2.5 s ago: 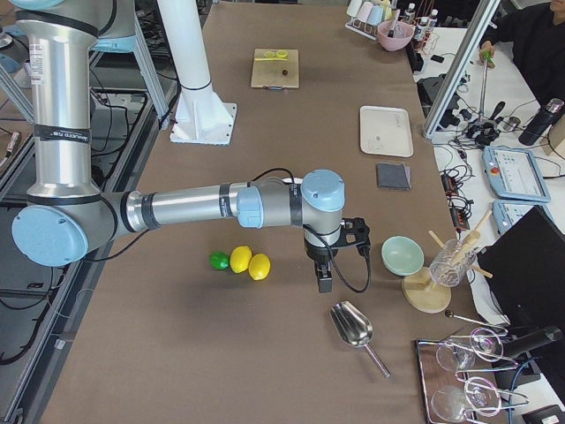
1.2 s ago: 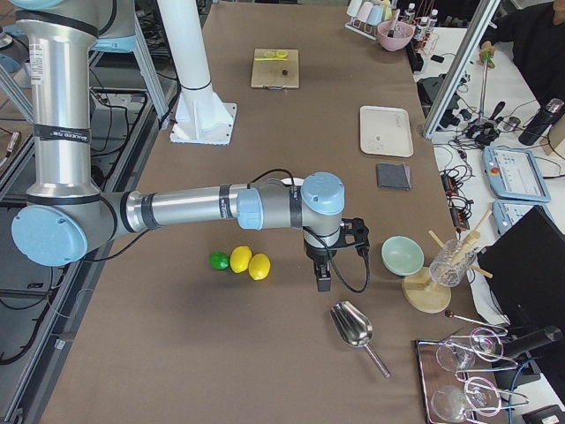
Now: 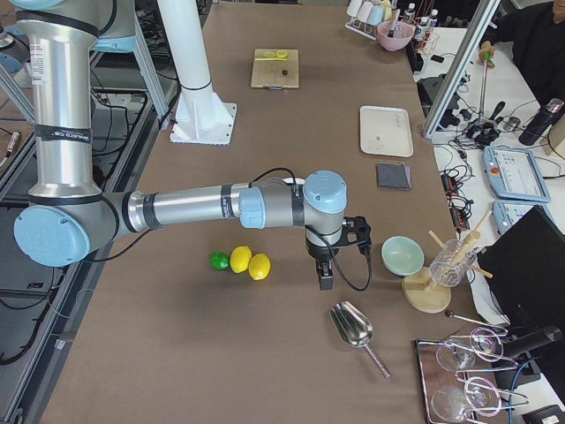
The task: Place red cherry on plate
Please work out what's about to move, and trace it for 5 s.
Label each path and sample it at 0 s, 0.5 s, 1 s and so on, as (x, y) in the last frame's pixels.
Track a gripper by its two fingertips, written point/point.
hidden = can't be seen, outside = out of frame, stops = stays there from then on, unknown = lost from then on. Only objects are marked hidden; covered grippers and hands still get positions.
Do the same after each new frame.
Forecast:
round cream plate: (293, 200) (293, 200) (293, 200) (293, 200) (293, 200) (293, 200) (293, 200) (293, 200) (293, 200) (294, 197) (296, 184)
robot's right gripper: (319, 255)/(324, 285) (319, 255)/(323, 285) (320, 247)/(326, 277) (325, 225)/(334, 252) (314, 201)/(321, 224) (299, 200)/(306, 222) (299, 210)/(306, 231) (302, 209)/(308, 229) (301, 211)/(306, 227) (304, 219)/(305, 221) (305, 209)/(306, 210)

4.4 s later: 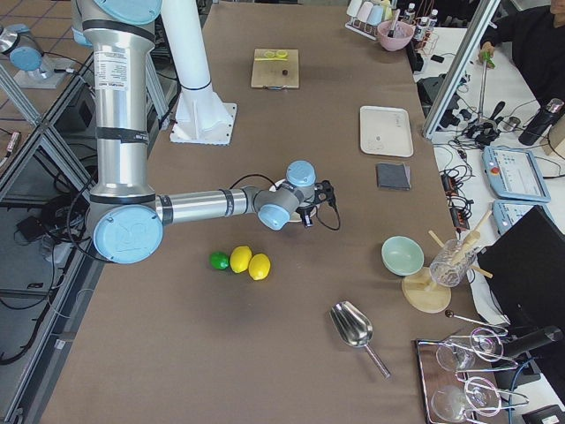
round cream plate: (293, 200) (296, 187) (302, 164) (311, 132) (307, 126) (304, 120) stops
robot's left gripper: outside outside outside outside outside outside outside outside outside (321, 10)/(321, 14) (313, 29)/(312, 35)
robot's right gripper: (304, 217)/(305, 222) (305, 214)/(305, 216) (314, 182)/(314, 183) (317, 143)/(317, 144) (307, 133)/(307, 134) (303, 132)/(303, 133) (312, 121)/(311, 135) (333, 118)/(331, 138) (356, 135)/(356, 157) (362, 171)/(363, 196) (354, 191)/(356, 218)

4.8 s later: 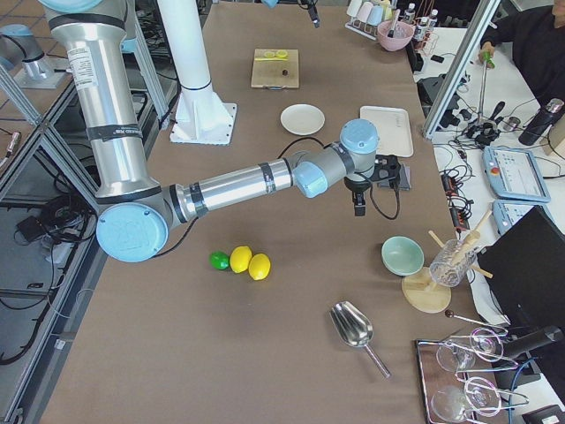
dark red cherry: (284, 72) (284, 72) (284, 72) (284, 72) (284, 72) (284, 72) (284, 72) (285, 72) (289, 70) (301, 66) (307, 74)
robot's left gripper: (317, 22)/(317, 27) (302, 38)/(300, 45) (288, 62)/(285, 70) (286, 64)/(283, 73) (286, 65)/(283, 73) (286, 68)/(283, 76) (286, 70)/(284, 75) (286, 71)/(284, 75) (288, 69)/(288, 70) (302, 61)/(301, 62) (309, 74)/(309, 75)
robot's right gripper: (356, 186)/(358, 212) (354, 194)/(356, 221) (355, 198)/(357, 225) (354, 201)/(355, 227) (353, 201)/(354, 228) (352, 201)/(353, 228) (351, 202)/(352, 228) (347, 205)/(348, 232) stops

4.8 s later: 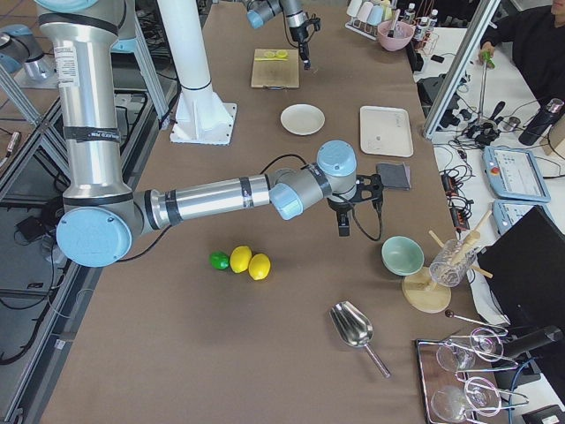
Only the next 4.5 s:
dark red cherry: (307, 67) (307, 84) (308, 101) (308, 118) stops
robot's left gripper: (308, 67)/(307, 68) (307, 90)/(306, 91) (309, 110)/(308, 110) (310, 107)/(308, 112) (328, 75)/(326, 84) (344, 40)/(343, 51) (342, 25)/(343, 35) outside/(333, 5) outside outside
robot's right gripper: (344, 204)/(345, 231) (343, 205)/(344, 232) (344, 205)/(345, 233) (344, 207)/(345, 234) (341, 221)/(343, 248) (325, 249)/(330, 279) (316, 259)/(319, 290) (321, 256)/(325, 287) stops

